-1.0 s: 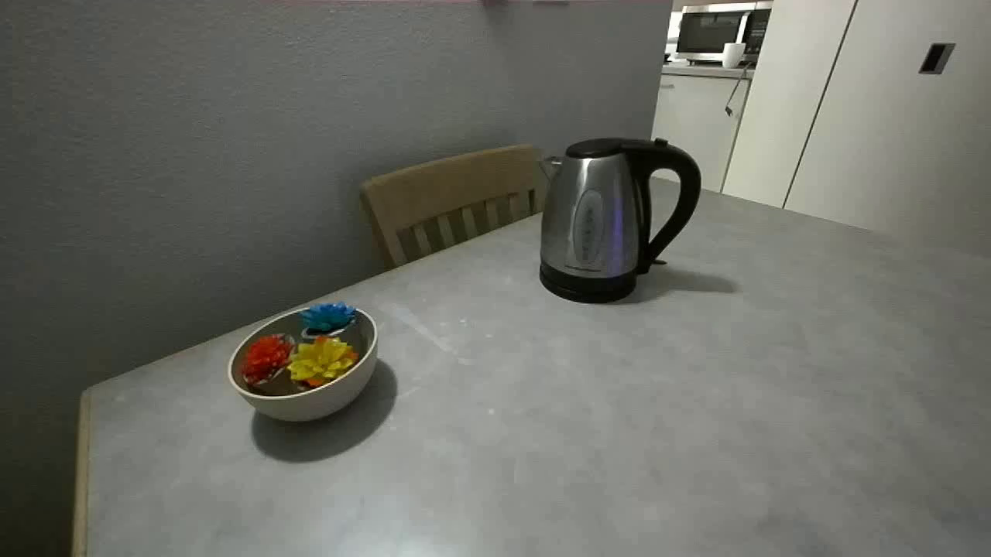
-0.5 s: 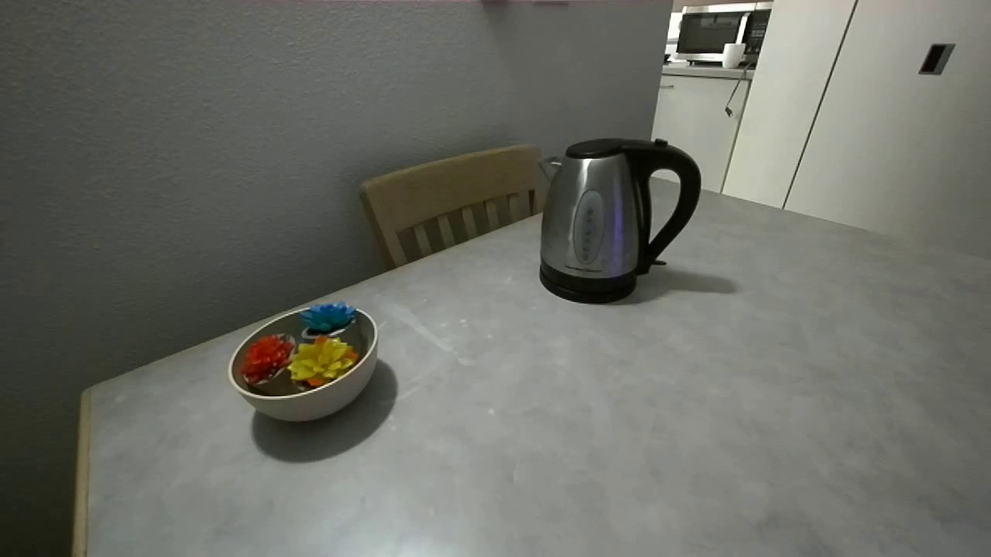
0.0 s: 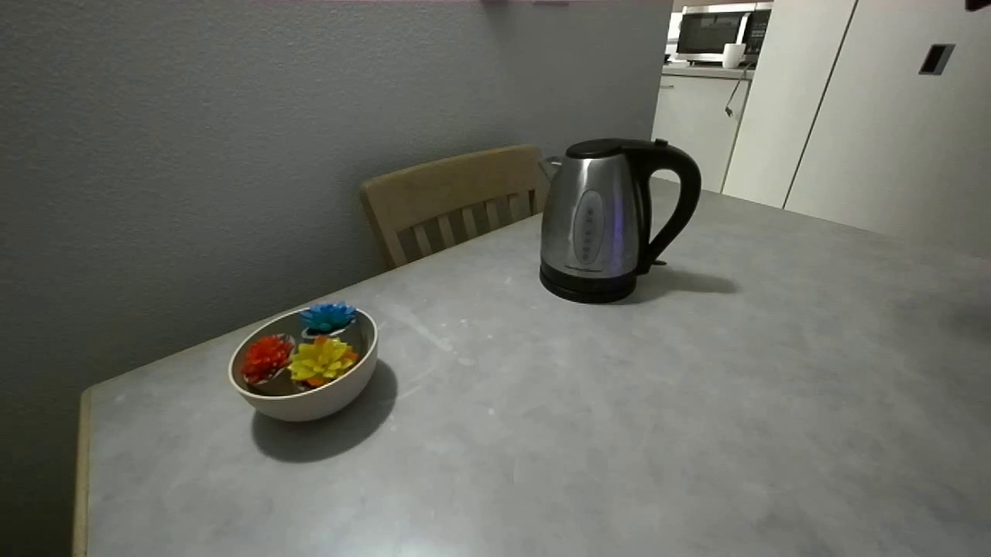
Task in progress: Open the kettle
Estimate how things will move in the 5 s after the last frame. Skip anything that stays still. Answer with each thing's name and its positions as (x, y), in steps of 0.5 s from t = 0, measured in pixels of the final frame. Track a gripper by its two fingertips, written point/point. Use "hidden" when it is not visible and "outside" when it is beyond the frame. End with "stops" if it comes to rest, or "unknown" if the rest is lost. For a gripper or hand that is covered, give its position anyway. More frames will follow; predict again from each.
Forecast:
black kettle lid: (596, 147) (596, 147) (596, 147) (596, 147) (596, 147) (596, 147) (608, 130) (615, 118) stops
black robot gripper: outside outside (762, 77)/(771, 74) (719, 81)/(728, 78) (680, 92)/(687, 90) (667, 123)/(675, 122) (659, 141)/(666, 141) (657, 133)/(664, 133) (675, 67)/(683, 65) (687, 53)/(695, 53) (688, 53)/(696, 53)

